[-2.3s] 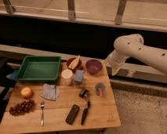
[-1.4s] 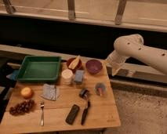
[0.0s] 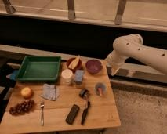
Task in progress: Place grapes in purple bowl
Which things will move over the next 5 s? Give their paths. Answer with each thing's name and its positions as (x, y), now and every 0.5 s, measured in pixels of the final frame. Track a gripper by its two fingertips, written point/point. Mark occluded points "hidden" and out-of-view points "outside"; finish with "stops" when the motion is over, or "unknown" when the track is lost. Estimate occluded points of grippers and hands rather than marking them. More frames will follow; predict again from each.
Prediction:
robot's right gripper: (104, 66)/(115, 76) (95, 66)/(107, 75) (91, 67)/(103, 75) (88, 67)/(101, 75) (72, 70)/(85, 76) (61, 72)/(75, 77) (60, 74)/(74, 77) (47, 78)/(62, 80) (36, 87)/(51, 87) (33, 90)/(49, 90) (29, 93)/(45, 93)

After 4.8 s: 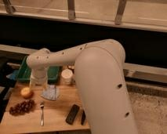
bunch of dark red grapes: (22, 108) (22, 108) (22, 108) (22, 108) (21, 108) (26, 103) (40, 92) (56, 81) (63, 77) (68, 73) (72, 69)
grey cloth: (50, 92) (50, 92) (50, 92) (50, 92) (50, 92) (50, 92) (51, 92) (62, 89) (64, 89) (66, 90) (66, 90)
robot's right gripper: (32, 90)/(48, 90) (26, 98)/(42, 97) (22, 103)/(38, 103) (20, 106)/(35, 105) (26, 106)/(29, 105) (29, 103)/(30, 103) (40, 89)/(41, 89) (59, 77)/(60, 77) (68, 70)/(69, 70) (68, 70)/(70, 70) (74, 65)/(75, 65)

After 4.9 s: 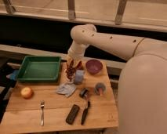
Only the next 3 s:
bunch of dark red grapes: (70, 70) (78, 65) (86, 59) (90, 60) (91, 61) (93, 60) (96, 62)
robot's right gripper: (73, 66)/(74, 66) (82, 60)/(83, 60) (88, 55)/(89, 55) (93, 56)/(94, 57) (94, 57)/(94, 58) (96, 56)/(97, 57) (101, 57)/(102, 58)

